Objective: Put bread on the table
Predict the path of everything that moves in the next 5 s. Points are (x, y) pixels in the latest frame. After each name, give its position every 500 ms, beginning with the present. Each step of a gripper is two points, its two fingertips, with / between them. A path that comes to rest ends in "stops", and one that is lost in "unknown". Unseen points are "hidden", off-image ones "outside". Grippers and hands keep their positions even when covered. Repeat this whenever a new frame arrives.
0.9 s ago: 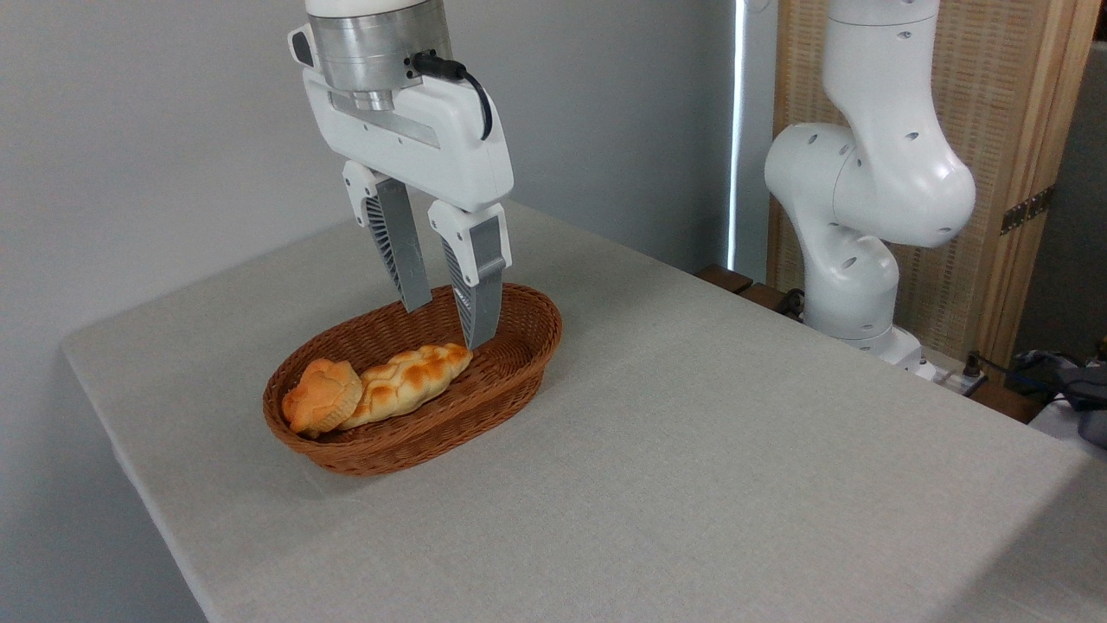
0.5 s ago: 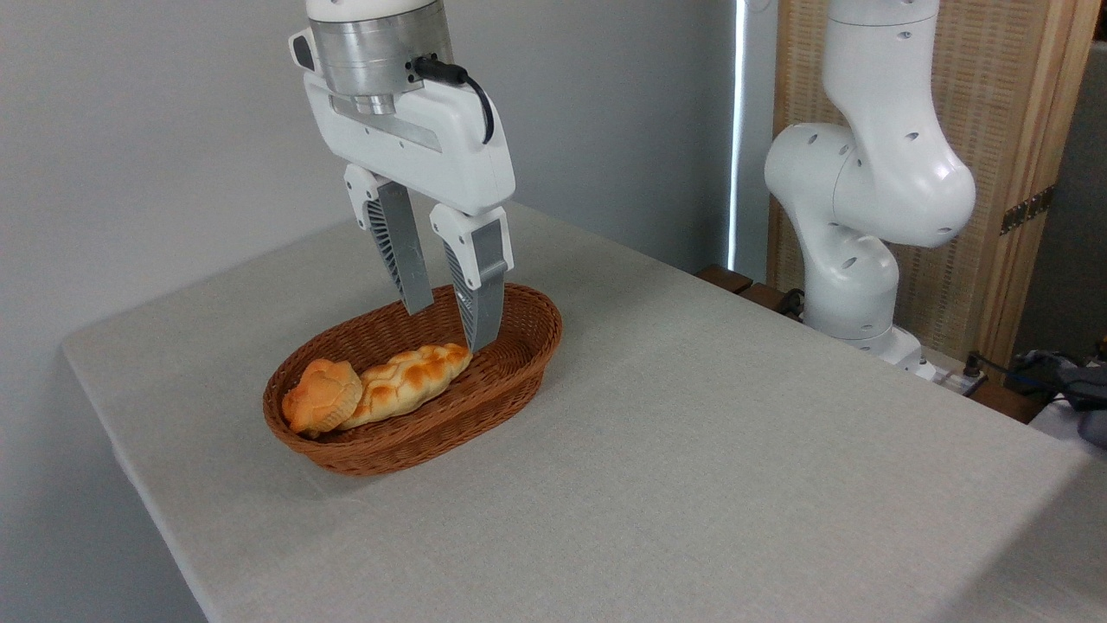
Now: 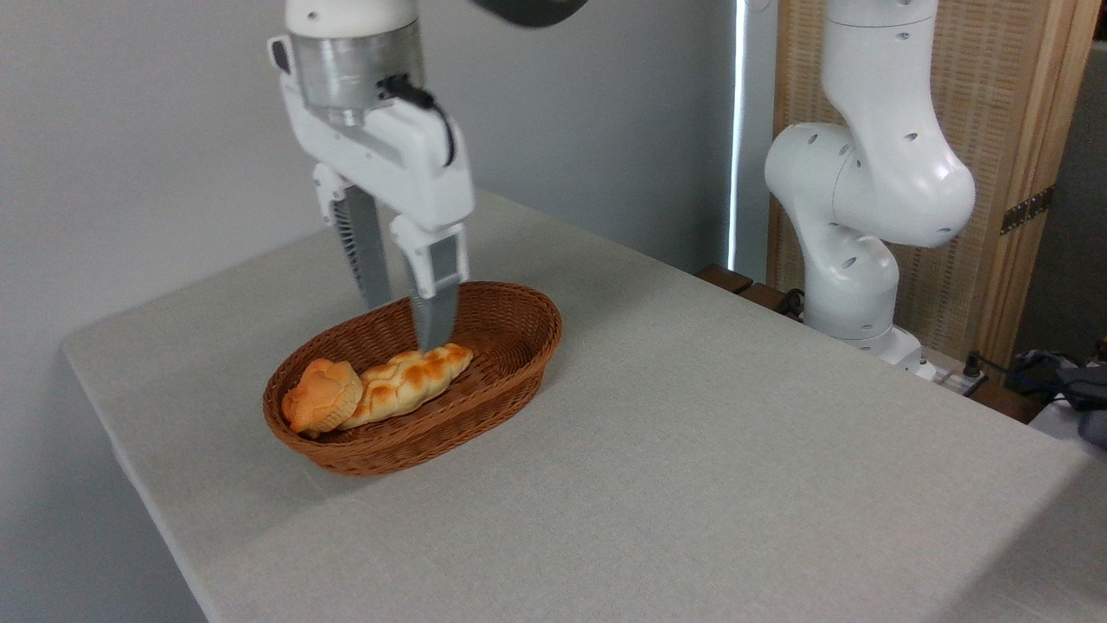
round orange bread roll: (322, 396) (322, 396) (323, 399) (323, 401) (323, 400) (325, 401) (326, 403) (327, 403) (334, 393) (346, 377) (337, 375)
robot gripper: (432, 350)/(379, 311) (341, 365)/(294, 325) (334, 382)/(300, 342) (327, 400)/(307, 358) (329, 414)/(318, 371) (336, 423)/(324, 379) (338, 419)/(328, 385) (338, 415)/(330, 390) (351, 403)/(341, 381) (374, 386)/(360, 365) (366, 380)/(354, 359)

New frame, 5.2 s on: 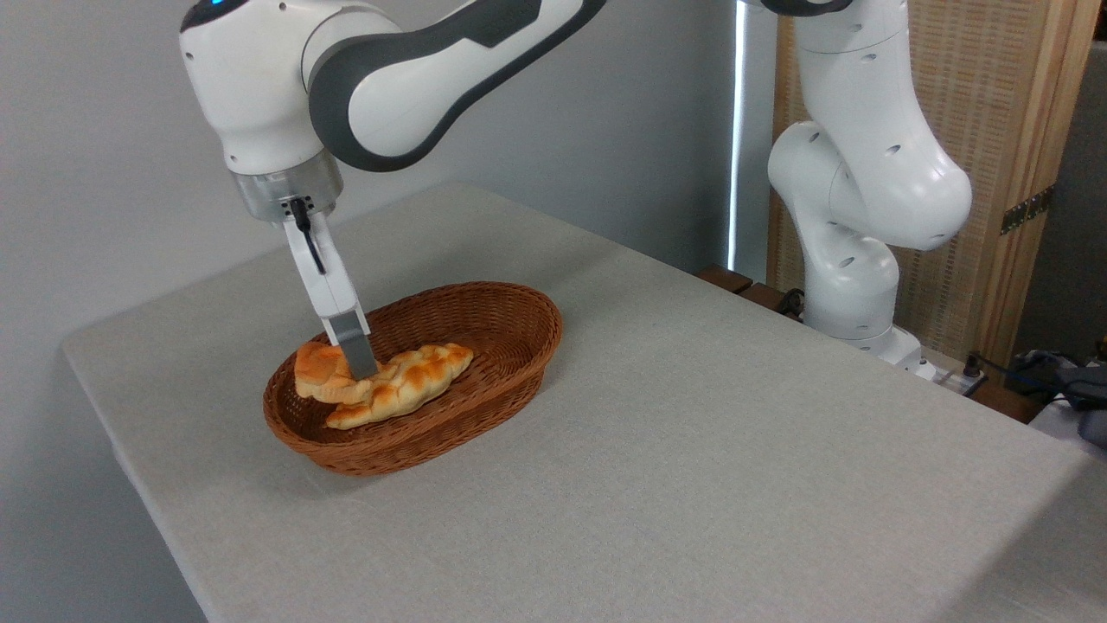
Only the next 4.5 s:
round orange bread roll: (334, 374) (320, 372) (362, 443) (405, 514) (413, 518) (424, 509) stops
robot gripper: (363, 377)/(351, 356) (353, 374)/(341, 353) (398, 440)/(381, 420) (443, 507)/(420, 486) (441, 503)/(408, 472) (444, 474)/(391, 426) (465, 360)/(408, 322) (483, 324)/(422, 288) stops

